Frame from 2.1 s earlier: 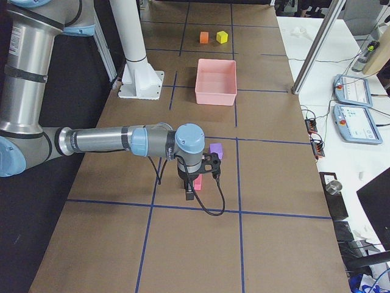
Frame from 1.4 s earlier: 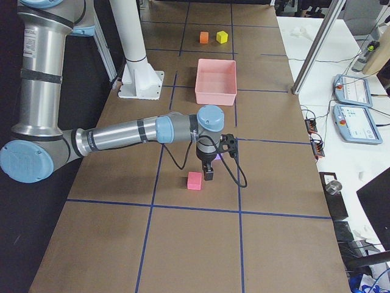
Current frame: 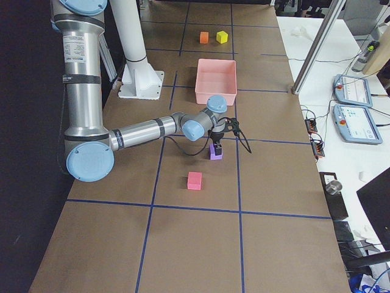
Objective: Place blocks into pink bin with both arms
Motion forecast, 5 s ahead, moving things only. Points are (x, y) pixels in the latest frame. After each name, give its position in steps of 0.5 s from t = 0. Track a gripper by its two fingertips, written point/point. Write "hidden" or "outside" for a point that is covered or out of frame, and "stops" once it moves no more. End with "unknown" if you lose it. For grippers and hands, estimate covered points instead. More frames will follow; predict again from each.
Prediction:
purple block: (216, 151) (216, 151) (218, 147) (221, 128) (214, 104) (208, 79) (206, 84) (206, 90) stops
robot's left gripper: outside outside outside outside outside outside outside/(216, 4) (220, 11)/(219, 16) (219, 20)/(222, 25) (218, 27)/(222, 33) (218, 31)/(223, 36)
robot's right gripper: (214, 140)/(217, 154) (213, 145)/(217, 158) (214, 145)/(217, 156) (223, 122)/(224, 131) (221, 88)/(220, 96) (209, 74)/(207, 81) (206, 71)/(204, 81) (216, 72)/(214, 83) (227, 83)/(228, 95) (235, 95)/(238, 107) (236, 97)/(240, 110)

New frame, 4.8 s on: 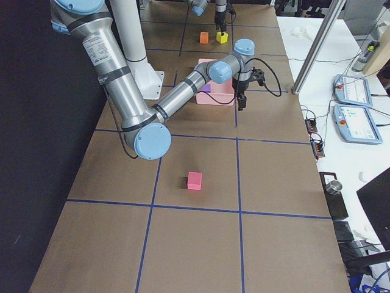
yellow block: (222, 37) (221, 37) (220, 37) (221, 36) (222, 35) (227, 38) (232, 43) (228, 62) (224, 80) stops
robot's left gripper: (217, 30)/(222, 35) (219, 32)/(223, 38) (219, 32)/(223, 38) (218, 36)/(222, 41) (221, 37)/(223, 40) (228, 36)/(230, 38) (232, 43)/(233, 46) (223, 56)/(224, 61) (220, 57)/(221, 64) stops
robot's right gripper: (236, 97)/(240, 110) (236, 98)/(240, 110) (236, 98)/(240, 111) (236, 99)/(240, 112) (236, 99)/(240, 112) (229, 108)/(234, 122) (221, 131)/(227, 146) (203, 154)/(207, 171) (195, 168)/(196, 186) (196, 167)/(196, 184) (193, 171)/(193, 187)

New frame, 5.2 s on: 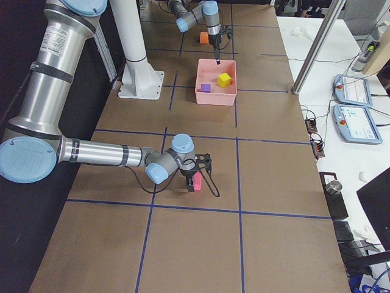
pink-red block: (194, 181) (200, 170) (205, 153) (210, 120) (216, 87) stops
robot's left gripper: (219, 58)/(219, 65) (218, 58)/(219, 64) (216, 49)/(214, 56) (218, 34)/(214, 40) (218, 19)/(212, 25) (213, 16)/(209, 22) (210, 17)/(208, 23) (207, 25)/(206, 31) (205, 30)/(204, 36) (204, 33)/(202, 39) (204, 36)/(203, 42)
robot's right gripper: (192, 173)/(193, 189) (195, 169)/(197, 181) (204, 148)/(206, 158) (217, 109)/(217, 119) (217, 82)/(215, 89) (212, 72)/(210, 79) (214, 67)/(211, 77) (216, 67)/(214, 78) (214, 70)/(212, 81) stops

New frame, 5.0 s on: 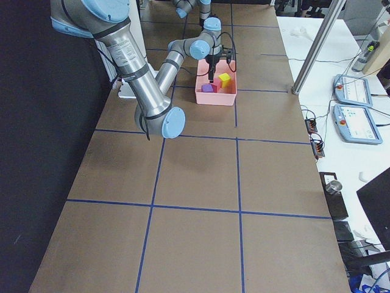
orange block: hidden hidden hidden (213, 47) (214, 53) (214, 64) (215, 74) stops
robot's left gripper: (204, 36)/(203, 42) (205, 36)/(204, 40) (211, 33)/(210, 37) (213, 39)/(213, 44) (213, 52)/(213, 58) (217, 41)/(215, 49) (229, 17)/(225, 24) outside/(224, 1) outside outside outside
robot's right gripper: (214, 71)/(212, 82) (214, 70)/(212, 81) (217, 74)/(216, 86) (223, 90)/(225, 103) (225, 110)/(230, 124) (219, 135)/(227, 151) (202, 163)/(210, 182) (189, 179)/(192, 201) stops

